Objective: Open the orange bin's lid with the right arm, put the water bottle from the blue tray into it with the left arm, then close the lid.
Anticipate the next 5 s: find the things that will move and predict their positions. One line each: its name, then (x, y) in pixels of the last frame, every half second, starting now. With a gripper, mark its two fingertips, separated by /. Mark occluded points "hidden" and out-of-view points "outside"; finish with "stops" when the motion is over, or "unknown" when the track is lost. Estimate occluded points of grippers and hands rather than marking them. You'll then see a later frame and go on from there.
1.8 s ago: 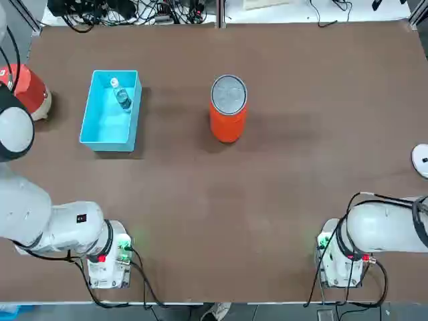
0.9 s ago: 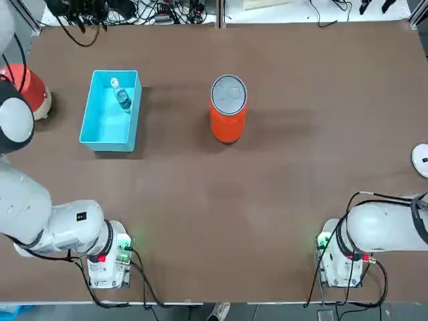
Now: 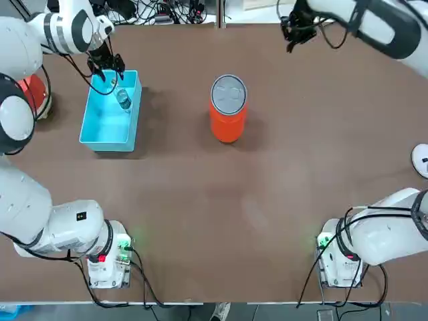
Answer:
clear water bottle: (122, 96) (122, 96) (122, 96) (119, 89) (114, 78) (113, 71) (120, 60) (137, 54) (162, 60) (183, 65) (202, 70)
left gripper: (104, 81)/(122, 80) (109, 86)/(123, 84) (112, 88)/(122, 87) (110, 82)/(118, 80) (104, 70)/(112, 68) (102, 63)/(111, 61) (110, 50)/(119, 48) (127, 43)/(138, 40) (154, 48)/(164, 46) (176, 54)/(185, 51) (195, 60)/(204, 56)
right gripper: (288, 52)/(291, 52) (255, 71)/(258, 71) (230, 86)/(233, 86) (220, 92)/(222, 92) (217, 95)/(220, 95) (217, 94)/(219, 94) (226, 80)/(229, 80) (247, 59)/(250, 59) (276, 41)/(279, 41) (294, 32)/(297, 32) (309, 25)/(312, 25)

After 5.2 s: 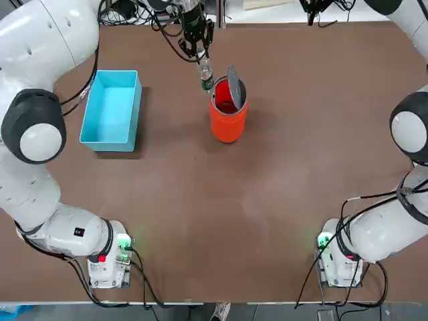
clear water bottle: (205, 72) (216, 76) hidden hidden hidden hidden hidden hidden hidden hidden hidden
left gripper: (199, 63)/(208, 58) (210, 67)/(219, 62) (213, 70)/(224, 61) (211, 71)/(226, 58) (179, 43)/(198, 25) (138, 23)/(157, 9) (106, 17)/(126, 8) (98, 17)/(118, 10) (91, 16)/(111, 11) stops
right gripper: (309, 25)/(312, 25) (309, 25)/(312, 25) (309, 25)/(312, 25) (309, 25)/(312, 25) (282, 32)/(286, 32) (248, 60)/(250, 60) (234, 77)/(236, 77) (229, 85)/(232, 85) (224, 92)/(227, 92) (233, 84)/(237, 84) (252, 66)/(256, 66)

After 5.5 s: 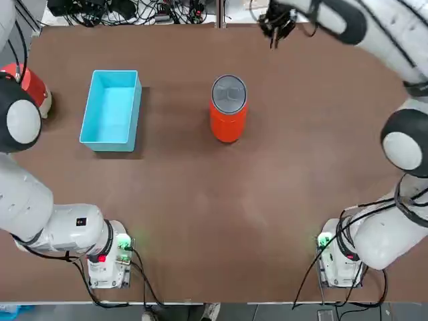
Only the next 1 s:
right gripper: (271, 48)/(276, 48) (320, 28)/(334, 24) (369, 7)/(391, 0)

